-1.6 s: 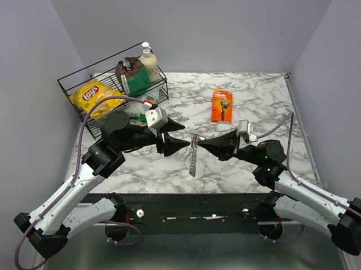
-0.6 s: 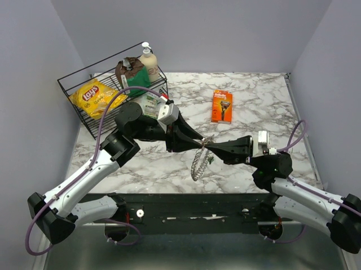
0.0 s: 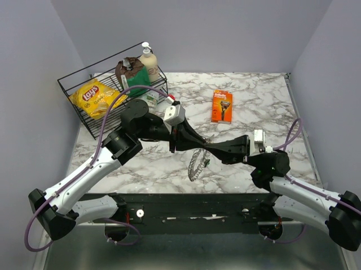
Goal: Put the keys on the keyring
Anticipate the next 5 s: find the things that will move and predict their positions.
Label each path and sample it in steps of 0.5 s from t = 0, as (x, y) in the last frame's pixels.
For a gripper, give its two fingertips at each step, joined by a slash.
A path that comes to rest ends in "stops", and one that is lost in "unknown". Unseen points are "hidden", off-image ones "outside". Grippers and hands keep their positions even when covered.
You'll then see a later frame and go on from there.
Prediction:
metal disc with keyrings: (199, 160) (199, 158) (199, 156) (196, 157) (193, 155) (189, 156) (187, 157) (188, 157) (191, 156) (196, 156) (199, 158)
robot's left gripper: (206, 142)/(206, 144) (203, 138)/(203, 145) (203, 143)/(203, 143) (202, 142)/(202, 142) (194, 141)/(194, 141) (189, 144)/(189, 144) (189, 146)/(189, 146) (189, 146)/(189, 146) (188, 134)/(192, 147) (184, 123)/(189, 138) (194, 131)/(194, 141)
robot's right gripper: (204, 144)/(204, 144) (205, 145)/(205, 145) (205, 145)/(205, 145) (204, 145)/(204, 144) (202, 149)/(207, 124) (192, 142)/(195, 131) (190, 146)/(191, 140) (189, 145)/(189, 145) (192, 145)/(192, 145) (202, 143)/(202, 143) (203, 144)/(203, 144)

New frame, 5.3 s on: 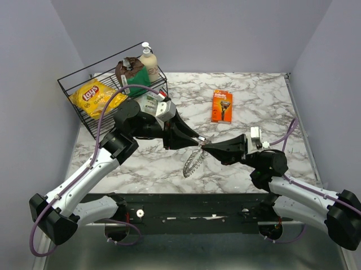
metal disc with keyrings: (197, 158) (197, 158) (196, 155) (192, 150) (188, 149) (189, 153) (190, 157) (189, 153) (191, 157) (194, 160) (196, 163)
key with green tag: hidden (201, 159) hidden hidden (185, 144) (192, 153) (197, 160) hidden hidden hidden hidden
robot's left gripper: (199, 136)/(199, 142) (202, 140)/(202, 147) (202, 143)/(202, 143) (201, 137)/(201, 137) (194, 139)/(194, 139) (191, 142)/(191, 142) (192, 143)/(192, 143) (191, 132)/(195, 148) (193, 132)/(194, 141) (199, 139)/(199, 145) (201, 138)/(200, 146)
robot's right gripper: (203, 145)/(203, 145) (203, 145)/(203, 145) (203, 144)/(203, 144) (204, 150)/(207, 135) (197, 141)/(202, 124) (193, 144)/(194, 137) (192, 142)/(192, 142) (196, 144)/(196, 144) (201, 146)/(201, 146) stops

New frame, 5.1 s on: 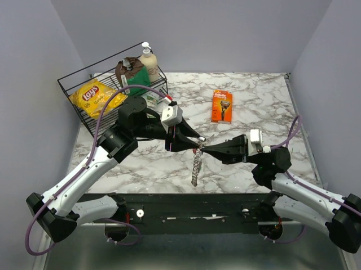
metal disc with keyrings: (197, 163) (196, 162) (195, 161) (195, 160) (198, 159) (196, 160) (194, 164) (186, 165) stops
key with green tag: hidden hidden hidden hidden hidden hidden (198, 156) (197, 149) (197, 149) hidden hidden
robot's left gripper: (200, 137)/(200, 146) (199, 138)/(199, 147) (199, 140)/(198, 149) (201, 142)/(200, 147) (201, 144)/(201, 144) (201, 141)/(201, 141) (199, 136)/(199, 136) (194, 134)/(194, 134) (164, 138)/(176, 142) (161, 139)/(174, 141) (158, 143)/(171, 144)
robot's right gripper: (202, 147)/(202, 147) (202, 147)/(202, 147) (201, 146)/(201, 146) (201, 146)/(201, 146) (202, 144)/(202, 144) (202, 144)/(202, 141) (201, 151)/(204, 131) (199, 149)/(204, 128) (188, 150)/(195, 133) (187, 147)/(197, 135) (192, 144)/(205, 136)

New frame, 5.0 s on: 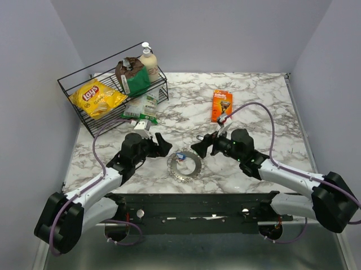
robot's left gripper: (158, 143)/(171, 144) (157, 141)/(171, 141) (154, 145)/(167, 144) (156, 163)/(165, 162) (155, 162)/(163, 161) (159, 161)/(165, 160) (160, 159)/(165, 158) (160, 156)/(166, 155) (162, 147)/(169, 147) (170, 153)/(175, 152) (169, 155)/(175, 154)
robot's right gripper: (192, 145)/(205, 137) (189, 151)/(201, 143) (179, 160)/(189, 151) (176, 162)/(185, 154) (173, 160)/(179, 154) (170, 161)/(174, 157) (170, 161)/(175, 157) (176, 154)/(182, 150) (189, 151)/(196, 148) (193, 156)/(199, 154) (195, 157)/(202, 155)

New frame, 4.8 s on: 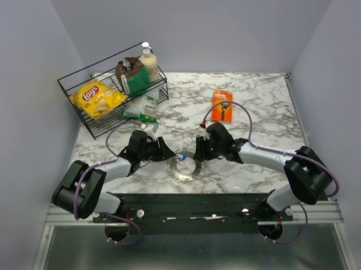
metal disc with keyrings: (186, 165) (186, 165) (184, 164) (183, 162) (182, 159) (182, 159) (183, 161) (192, 168) (195, 170) stops
key with blue tag: (180, 156) (180, 157) (179, 160) (177, 163) (175, 162) (176, 162) (178, 164) (188, 171) (191, 173) stops
key with green tag: (197, 149) (197, 149) (187, 146) (178, 144) (170, 144) (170, 144) (171, 147) (177, 157) (178, 160) stops
robot's left gripper: (170, 154)/(175, 153) (170, 156)/(175, 156) (172, 158)/(175, 158) (167, 160)/(168, 160) (160, 160)/(169, 158) (163, 149)/(166, 149) (166, 153)/(168, 153) (176, 165)/(178, 165) (171, 164)/(179, 163) (166, 151)/(173, 150) (182, 145)/(187, 146)
robot's right gripper: (194, 158)/(201, 156) (199, 160)/(207, 159) (194, 165)/(198, 165) (188, 155)/(189, 155) (177, 134)/(182, 133) (180, 132)/(188, 130) (188, 148)/(196, 147) (187, 151)/(195, 150) (186, 150)/(194, 149) (185, 155)/(190, 154) (186, 160)/(191, 160)

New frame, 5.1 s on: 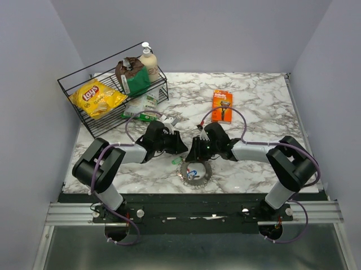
metal disc with keyrings: (196, 170) (196, 170) (196, 170) (196, 170) (195, 169) (195, 168) (193, 165) (188, 165) (180, 166) (185, 167) (187, 168)
key with blue tag: (192, 174) (192, 173) (192, 173) (192, 172) (192, 172) (191, 170) (190, 169) hidden hidden (198, 184) (196, 188)
key with green tag: (177, 161) (177, 161) (177, 161) (177, 161) (177, 161) (176, 160) (176, 158) (176, 161) (175, 167) hidden (178, 169)
robot's left gripper: (184, 148)/(188, 148) (185, 151)/(188, 152) (182, 153)/(186, 154) (184, 153)/(187, 154) (185, 152)/(187, 152) (185, 151)/(187, 152) (180, 142)/(184, 143) (175, 133)/(180, 135) (174, 144)/(178, 147) (180, 156)/(182, 161) (182, 155)/(184, 159)
robot's right gripper: (186, 160)/(190, 160) (185, 159)/(187, 159) (186, 157)/(188, 157) (187, 156)/(189, 156) (187, 155)/(189, 155) (186, 153)/(186, 153) (186, 149)/(186, 149) (182, 150)/(182, 150) (181, 156)/(181, 156) (183, 157)/(183, 157) (184, 158)/(184, 158)

